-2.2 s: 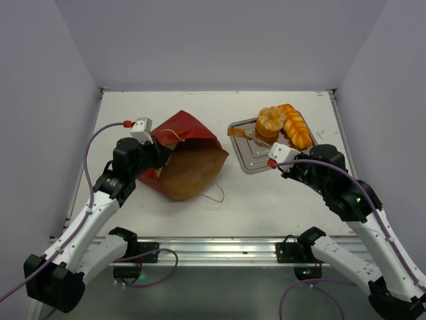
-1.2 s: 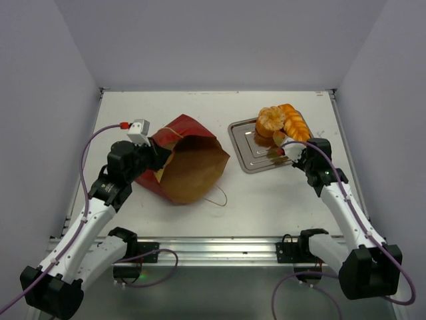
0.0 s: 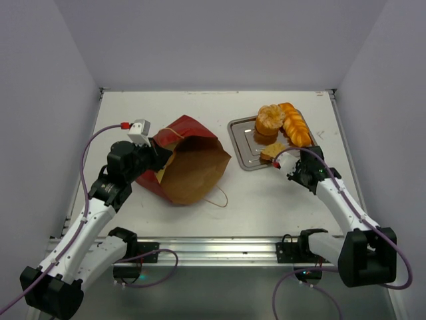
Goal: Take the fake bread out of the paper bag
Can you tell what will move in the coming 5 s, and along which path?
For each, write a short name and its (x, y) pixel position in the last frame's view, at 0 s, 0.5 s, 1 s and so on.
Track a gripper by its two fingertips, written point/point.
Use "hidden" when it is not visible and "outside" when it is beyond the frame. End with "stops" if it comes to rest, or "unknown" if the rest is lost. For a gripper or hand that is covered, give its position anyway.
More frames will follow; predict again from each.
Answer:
triangular sandwich: (158, 171) (159, 171) (159, 173) (160, 175) (160, 176) (159, 179) (159, 179) (159, 179) (161, 180) (166, 181) (171, 182)
robot's left gripper: (171, 151)/(171, 151) (171, 151)/(171, 151) (172, 153)/(172, 153) (173, 158)/(173, 158) stops
robot's right gripper: (308, 181)/(311, 176) (305, 182)/(309, 174) (298, 174)/(303, 166) (286, 181)/(287, 173) (245, 192)/(242, 184) (207, 172)/(204, 165) (205, 167)/(201, 159) (205, 168)/(201, 160) (203, 170)/(198, 163) (199, 165)/(198, 162) (220, 164)/(219, 161)

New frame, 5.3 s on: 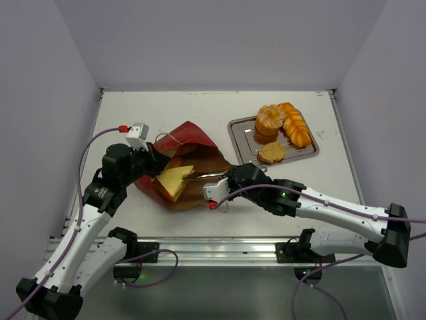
red paper bag: (182, 167) (178, 163) (176, 164) (176, 170) (175, 173) (175, 178) (180, 176) stops
triangular sandwich: (174, 182) (194, 173) (213, 156) (230, 126) (235, 131) (239, 137) stops
long orange baguette: (176, 153) (172, 151) (171, 152) (173, 160) (172, 163) (174, 163) (175, 159) stops
oval golden bread: (167, 168) (164, 167) (162, 170) (163, 178) (161, 181) (162, 180) (164, 175) stops
robot's left gripper: (169, 157)/(169, 157) (164, 150)/(164, 150) (161, 145)/(161, 145) (156, 149)/(156, 149) (154, 156)/(154, 156) (161, 163)/(161, 163) (168, 166)/(168, 166) stops
robot's right gripper: (231, 169)/(231, 166) (258, 175)/(258, 171) (279, 165)/(281, 162) (288, 144)/(290, 141) (279, 147)/(280, 144) (283, 151)/(284, 148) (283, 156)/(286, 148) (283, 158)/(285, 150) (284, 154)/(286, 146) (285, 152)/(286, 145) (286, 148)/(287, 144)

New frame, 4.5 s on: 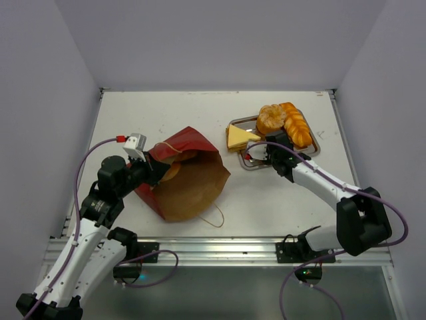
red paper bag: (180, 175) (180, 175) (180, 175) (180, 175) (181, 174) (183, 171) (185, 167) (185, 165) (185, 164) stops
triangular sandwich: (241, 138) (242, 137) (245, 135) (248, 137) stops
long orange baguette: (175, 157) (175, 157) (175, 157) (175, 157) (175, 157) hidden hidden hidden (176, 151) stops
robot's left gripper: (169, 164)/(169, 164) (169, 164)/(169, 164) (169, 165)/(169, 165) (169, 165)/(169, 165) (169, 165)/(169, 165) (170, 163)/(170, 163) (172, 160)/(172, 160) (173, 159)/(173, 159) (173, 156)/(173, 156) (171, 153)/(171, 153) (171, 151)/(171, 151)
robot's right gripper: (286, 151)/(286, 145) (286, 147)/(287, 142) (289, 142)/(290, 138) (291, 149)/(293, 141) (289, 148)/(292, 140) (287, 165)/(289, 157) (261, 188)/(261, 180) (220, 172)/(220, 166) (213, 164)/(213, 157) (213, 160)/(213, 152) (214, 160)/(214, 152)

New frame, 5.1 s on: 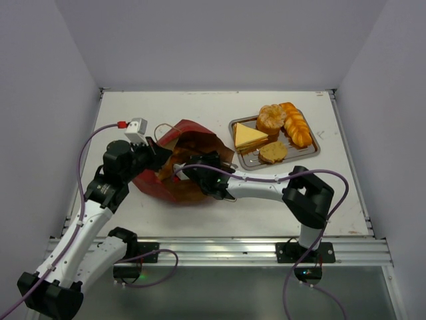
long orange baguette: (175, 148) (175, 148) (175, 148) (175, 148) (176, 149) (176, 149) (179, 149) (184, 150) stops
robot's right gripper: (214, 160)/(213, 152) (213, 163)/(212, 154) (212, 162)/(211, 152) (212, 163)/(211, 153) (210, 163)/(209, 153) (211, 161)/(210, 154) (215, 161)/(215, 155) (221, 161)/(221, 157) (221, 162)/(221, 156) stops

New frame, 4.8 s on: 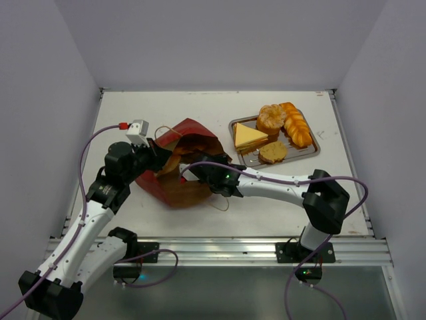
long orange baguette: (183, 150) (182, 149) (182, 149) (181, 149) (180, 150) (181, 158) (190, 167) (211, 157) (254, 140) (272, 137) (272, 135)
oval golden bread: (166, 165) (166, 164) (166, 164) (165, 164) (164, 164) (160, 162) (159, 161) (158, 161) (159, 162) stops
robot's right gripper: (221, 164)/(220, 154) (219, 162)/(218, 152) (217, 159)/(217, 150) (216, 161)/(215, 152) (215, 155)/(215, 152) (225, 162)/(225, 158) (240, 171)/(239, 167) (263, 169)/(263, 165) (308, 161)/(311, 157) (313, 162)/(315, 158) (311, 156)/(312, 152)

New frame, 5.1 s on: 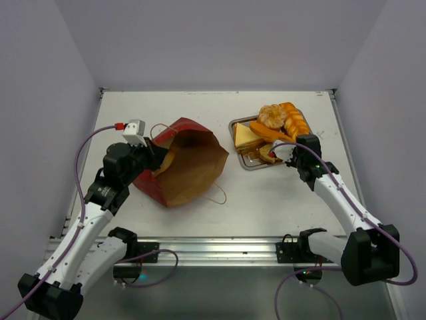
red paper bag: (180, 162) (180, 163) (181, 164) (182, 162) (183, 161) (185, 164) (186, 167) (188, 169) (187, 169) (187, 169) (185, 166)
oval golden bread: (161, 163) (162, 164) (162, 165) hidden hidden hidden hidden (167, 168) (167, 167) (170, 165) (168, 164)
robot's left gripper: (166, 149)/(166, 149) (166, 149)/(166, 149) (166, 150)/(166, 150) (171, 156)/(171, 156) (173, 158)/(173, 158) (172, 157)/(172, 157) (172, 156)/(172, 156) (173, 154)/(173, 154) (175, 154)/(175, 154) (174, 155)/(174, 155) (171, 152)/(171, 152)
robot's right gripper: (310, 158)/(312, 152) (309, 163)/(313, 152) (307, 162)/(313, 151) (294, 162)/(298, 152) (254, 188)/(253, 178) (215, 176)/(213, 168) (208, 173)/(204, 164) (203, 171)/(199, 162) (202, 172)/(199, 164) (202, 169)/(201, 166) (212, 170)/(211, 167)

